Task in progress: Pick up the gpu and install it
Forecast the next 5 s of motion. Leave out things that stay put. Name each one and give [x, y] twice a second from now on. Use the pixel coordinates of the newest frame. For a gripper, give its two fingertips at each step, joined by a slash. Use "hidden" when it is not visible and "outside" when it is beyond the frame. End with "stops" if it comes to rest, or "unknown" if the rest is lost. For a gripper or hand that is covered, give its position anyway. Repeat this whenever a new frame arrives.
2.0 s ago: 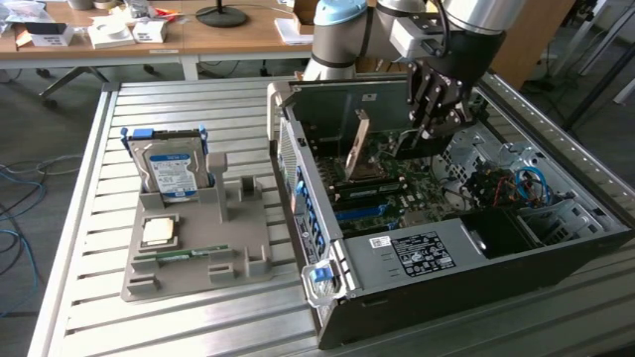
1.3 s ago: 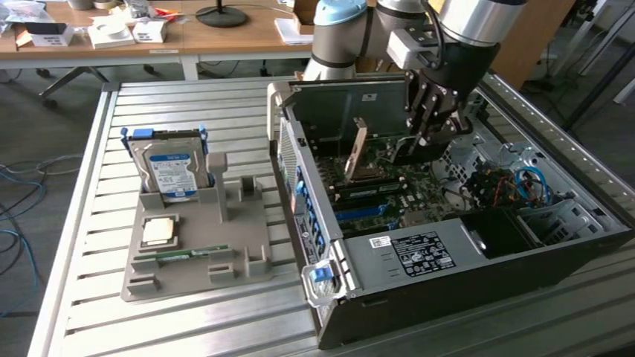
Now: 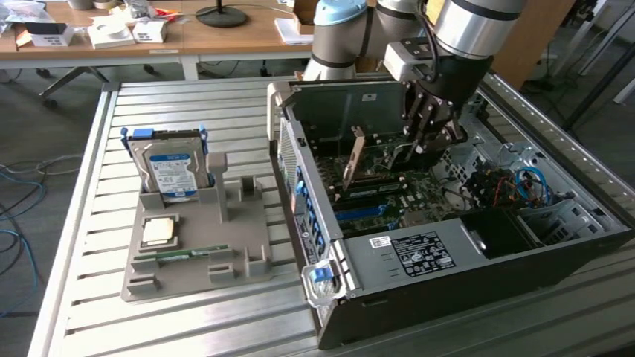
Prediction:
graphics card with metal bracket: [391, 157] [388, 158] [387, 158] [386, 159] [385, 161] [384, 165] [382, 170] [381, 174] [379, 177] stops
gripper: [407, 149]/[412, 157] [405, 149]/[410, 157] [404, 149]/[409, 157] [404, 149]/[409, 157] [403, 152]/[408, 160] [401, 156]/[406, 164] [400, 160]/[404, 168] [398, 164]/[402, 171] [397, 166]/[401, 174] stops

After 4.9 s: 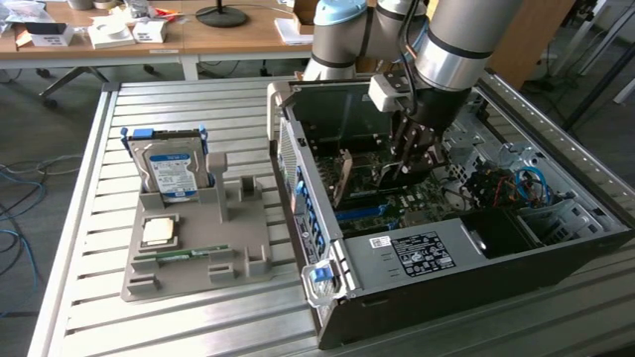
graphics card with metal bracket: [377, 178] [376, 180] [374, 181] [373, 182] [372, 183] [370, 185] [368, 186] [366, 187] stops
gripper: [395, 167]/[399, 175] [393, 168]/[397, 175] [394, 170]/[398, 178] [393, 171]/[398, 179] [391, 172]/[395, 180] [388, 174]/[393, 182] [387, 176]/[391, 184] stops

